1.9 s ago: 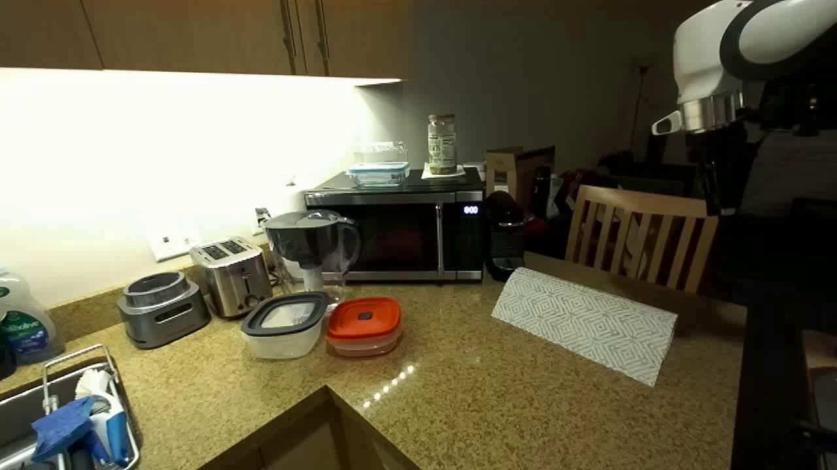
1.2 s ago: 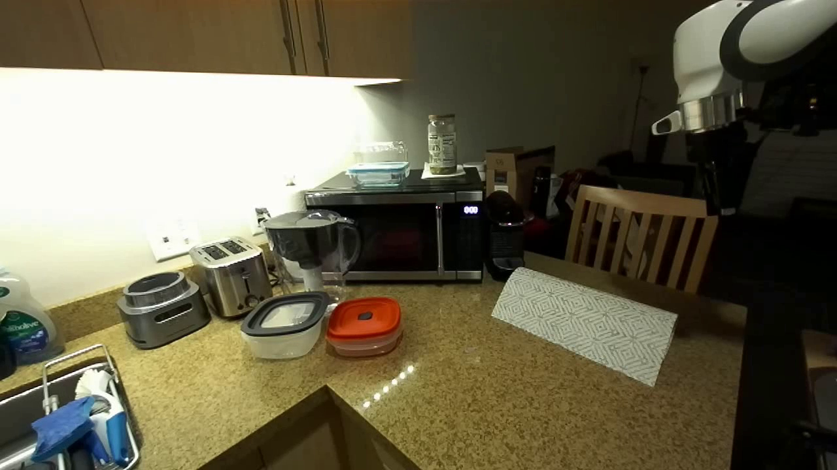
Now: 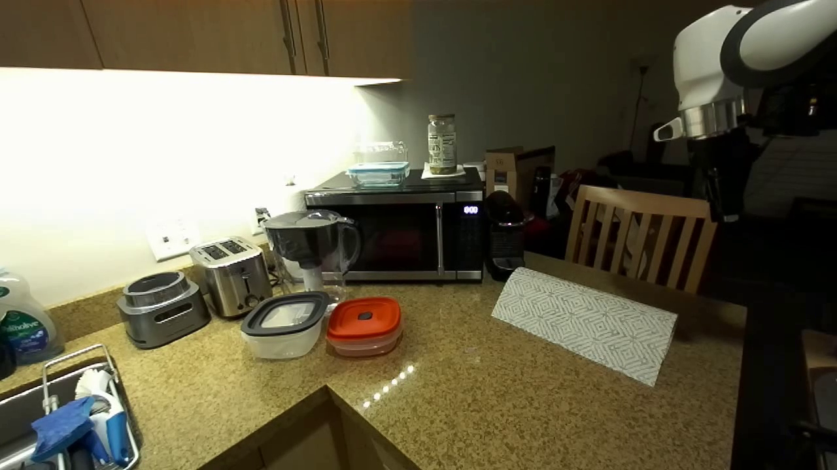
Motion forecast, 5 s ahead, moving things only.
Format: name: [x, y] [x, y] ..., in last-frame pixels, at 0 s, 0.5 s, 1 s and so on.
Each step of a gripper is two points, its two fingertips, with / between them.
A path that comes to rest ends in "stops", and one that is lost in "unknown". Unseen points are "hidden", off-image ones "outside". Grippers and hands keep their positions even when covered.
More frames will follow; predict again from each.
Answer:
black robot gripper: [731, 221]/[718, 219] [724, 246]/[716, 240] [698, 269]/[701, 260] [671, 288]/[685, 276] [653, 300]/[679, 287] [646, 311]/[674, 295] [640, 319]/[670, 302] [637, 322]/[668, 305] [638, 324]/[671, 306] [643, 326]/[678, 308] [648, 327]/[686, 310]

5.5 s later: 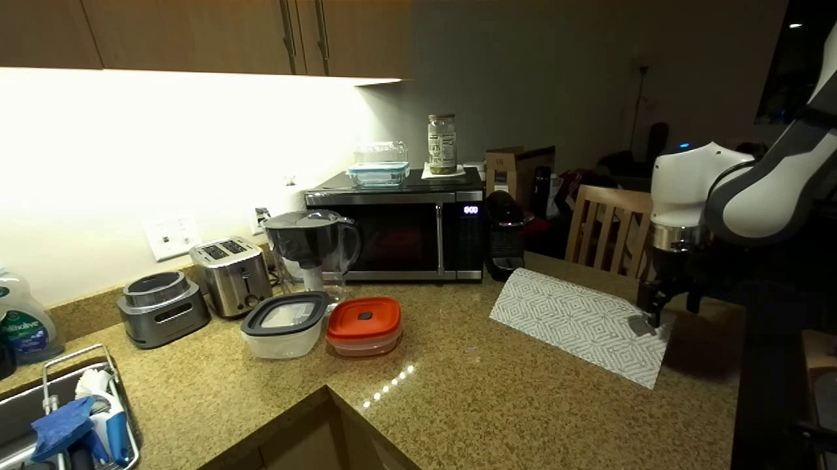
white patterned paper towel: [586, 325] [585, 326] [585, 326] [585, 326] [585, 326] [580, 326] [573, 325] stops
black robot gripper: [653, 328]/[693, 312] [661, 330]/[702, 314] [674, 333]/[713, 316] [689, 333]/[720, 312] [689, 332]/[714, 307] [675, 332]/[697, 306] [660, 331]/[681, 308] [657, 331]/[673, 312] [658, 330]/[669, 316] [659, 326]/[665, 319] [656, 326]/[661, 321]

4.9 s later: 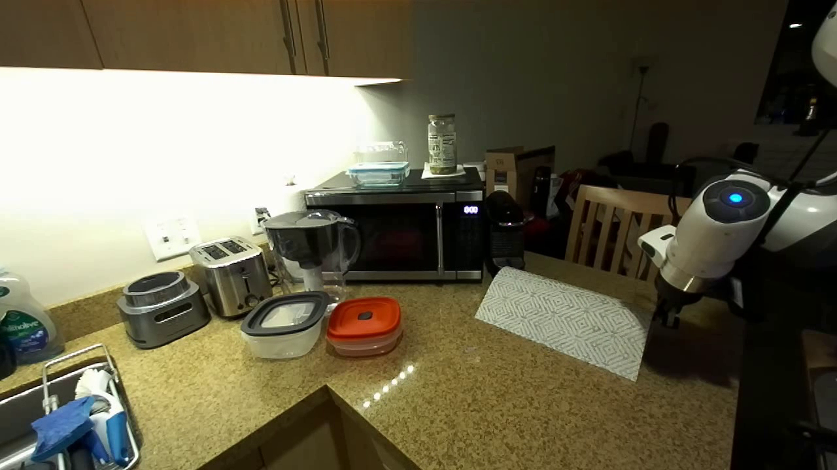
white patterned paper towel: [570, 320] [564, 321] [555, 328] [550, 331] [549, 334] stops
black robot gripper: [658, 325]/[663, 320] [650, 329]/[656, 324] [640, 339]/[645, 333] [635, 348]/[640, 340] [637, 348]/[643, 337] [643, 345]/[649, 332] [701, 306]/[700, 292] [759, 267]/[751, 252] [784, 251]/[771, 236] [779, 252]/[767, 238] [757, 261]/[753, 246]

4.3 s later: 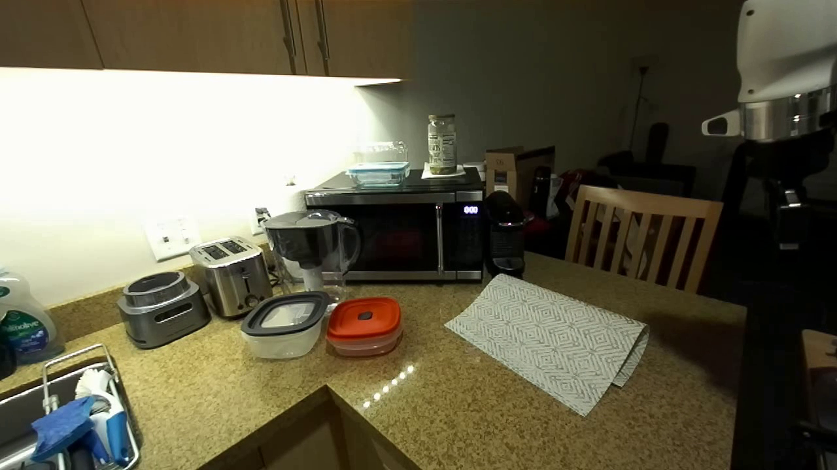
black robot gripper: [789, 248]/[774, 234] [767, 257]/[760, 242] [745, 266]/[745, 250] [719, 277]/[728, 261] [686, 291]/[710, 276] [664, 303]/[699, 288] [664, 316]/[706, 302] [664, 329]/[713, 315] stops

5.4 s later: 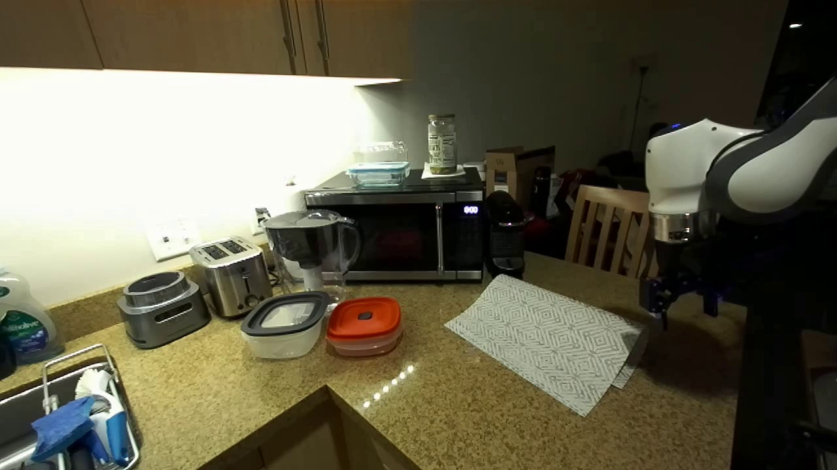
black robot gripper: [664, 329]/[713, 315] [663, 329]/[710, 315] [643, 320]/[689, 308] [630, 320]/[677, 311] [621, 324]/[669, 319] [612, 328]/[662, 326] [619, 329]/[670, 328] [626, 330]/[677, 329] [621, 333]/[670, 333] [618, 344]/[661, 341] [615, 355]/[653, 350]

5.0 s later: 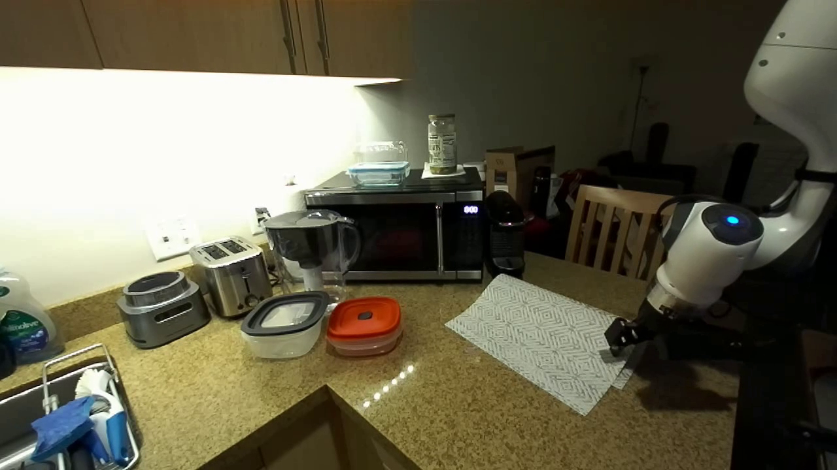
white patterned paper towel: [552, 338] [552, 338] [552, 338] [549, 337] [538, 334] [533, 332] [532, 332] [548, 350] [559, 367] [575, 370] [593, 369]
black robot gripper: [615, 355]/[653, 350] [608, 351]/[650, 348] [605, 349]/[649, 348] [596, 344]/[640, 342] [587, 344]/[625, 342] [590, 348]/[611, 346] [595, 351]/[603, 349] [618, 377]/[624, 373] [641, 385]/[647, 381] [658, 374]/[665, 371] [676, 373]/[683, 370]

